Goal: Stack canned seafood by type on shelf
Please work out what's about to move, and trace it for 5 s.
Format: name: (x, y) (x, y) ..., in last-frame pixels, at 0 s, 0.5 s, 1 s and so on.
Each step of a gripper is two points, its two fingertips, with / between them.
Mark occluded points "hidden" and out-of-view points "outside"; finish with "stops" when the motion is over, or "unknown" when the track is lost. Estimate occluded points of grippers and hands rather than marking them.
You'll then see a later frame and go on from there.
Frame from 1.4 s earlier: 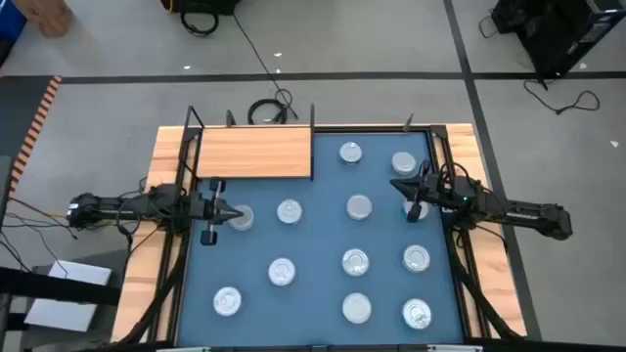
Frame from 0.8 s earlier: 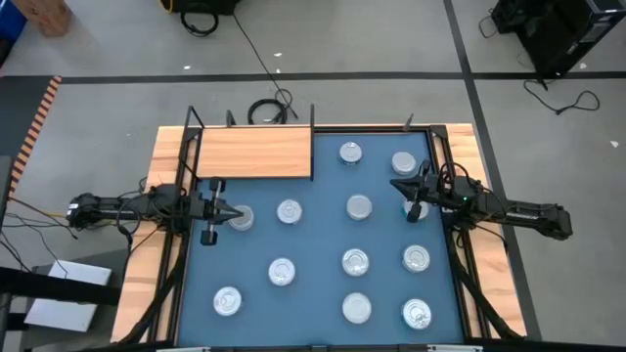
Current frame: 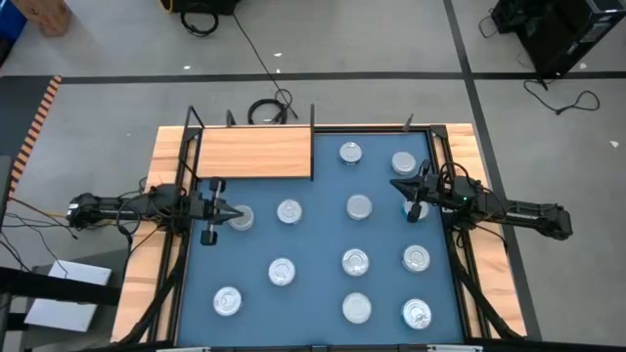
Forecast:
silver seafood can: (359, 207) (359, 207) (359, 207) (359, 207) (359, 207) (359, 207) (357, 209) (353, 213) (350, 217) stops
robot's left gripper: (243, 215)/(243, 216) (243, 215)/(243, 216) (243, 215)/(243, 216) (243, 212)/(243, 213) (242, 210)/(242, 211) (242, 204)/(242, 205) (245, 206)/(245, 207) (250, 211)/(250, 211) (253, 212)/(253, 212) stops
robot's right gripper: (389, 182)/(389, 181) (389, 182)/(389, 181) (389, 182)/(389, 181) (389, 182)/(389, 181) (391, 178)/(391, 178) (368, 180)/(368, 180) (359, 208)/(359, 208) (361, 214)/(361, 214) (344, 221)/(344, 219) (360, 220)/(360, 219) (360, 233)/(359, 228)

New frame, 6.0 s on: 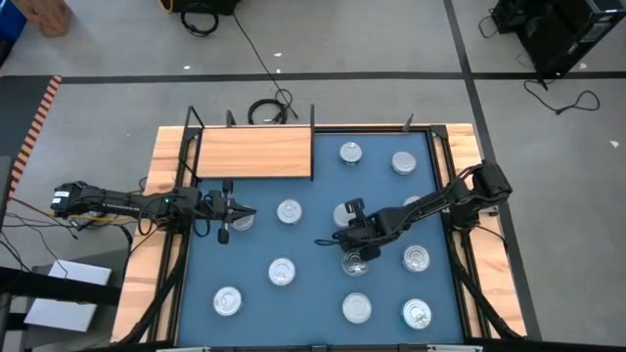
silver seafood can: (345, 216) (338, 221) (331, 225) (324, 230) stops
robot's right gripper: (351, 229)/(351, 228) (335, 235)/(335, 235) (321, 234)/(321, 234) (327, 247)/(326, 242) (330, 242)/(329, 235) (326, 236)/(326, 235) (329, 232)/(329, 231) (325, 243)/(325, 242) (327, 247)/(327, 241) (330, 244)/(328, 237) (329, 236)/(329, 235)

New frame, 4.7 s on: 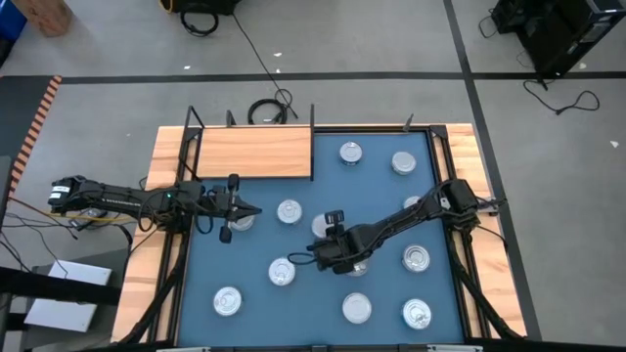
robot's right gripper: (330, 241)/(329, 235) (329, 238)/(329, 238) (320, 238)/(320, 238) (320, 235)/(320, 235) (322, 236)/(322, 236) (322, 223)/(322, 223) (325, 218)/(326, 217) (325, 218)/(328, 214) (326, 212)/(329, 201) (333, 233)/(327, 216) (332, 232)/(323, 216)

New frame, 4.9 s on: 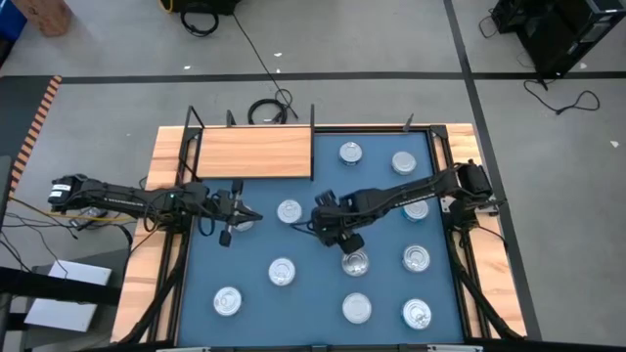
robot's right gripper: (332, 233)/(324, 217) (330, 232)/(321, 218) (327, 238)/(324, 227) (305, 234)/(305, 226) (281, 223)/(283, 217) (279, 211)/(280, 209) (280, 208)/(280, 207) (280, 213)/(279, 213) stops

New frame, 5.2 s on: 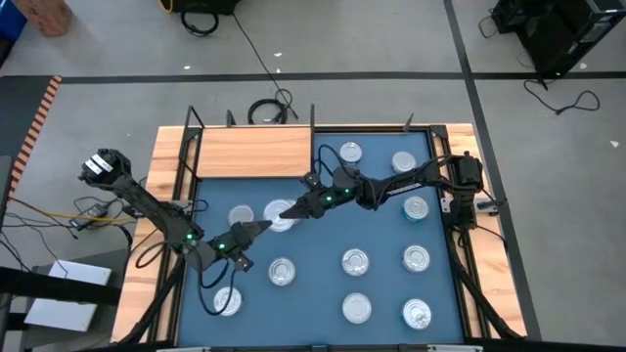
silver seafood can: (279, 215) (279, 217) (279, 216) (276, 210) (272, 199) (262, 179) (246, 152) (232, 140) (225, 139) (224, 140) hidden
robot's left gripper: (271, 222)/(270, 223) (273, 225)/(273, 226) (276, 222)/(275, 223) (272, 214)/(273, 217) (265, 201)/(267, 208) (260, 180)/(262, 189) (243, 147)/(246, 155) (230, 136)/(234, 143) (226, 138)/(230, 145) (227, 142)/(232, 152) (229, 138)/(235, 149)
robot's right gripper: (280, 217)/(280, 217) (280, 220)/(280, 220) (281, 221)/(280, 221) (285, 221)/(281, 218) (294, 217)/(292, 213) (306, 215)/(306, 214) (308, 226)/(308, 226) (309, 227)/(309, 227) stops

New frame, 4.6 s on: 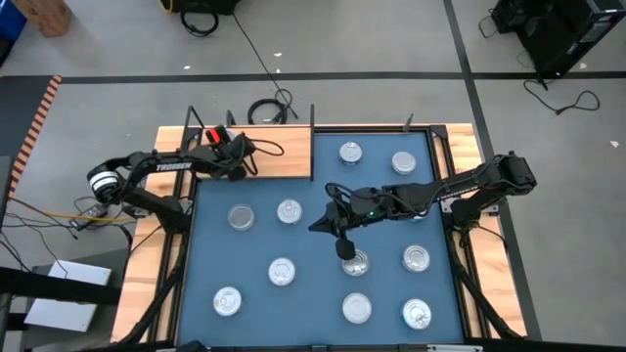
robot's left gripper: (227, 141)/(233, 153) (229, 136)/(235, 147) (228, 133)/(234, 141) (222, 135)/(222, 135) (229, 135)/(229, 135) (232, 135)/(232, 135) (238, 134)/(238, 134) (243, 149)/(243, 149) (239, 147)/(240, 147) (243, 146)/(243, 146) (261, 163)/(261, 163)
robot's right gripper: (309, 231)/(309, 230) (310, 232)/(310, 232) (311, 235)/(311, 235) (312, 236)/(312, 236) (313, 239)/(313, 239) (312, 237)/(312, 237) (311, 227)/(311, 226) (310, 228)/(310, 227) (311, 228)/(311, 227) (313, 231)/(313, 231) (322, 244)/(321, 243)

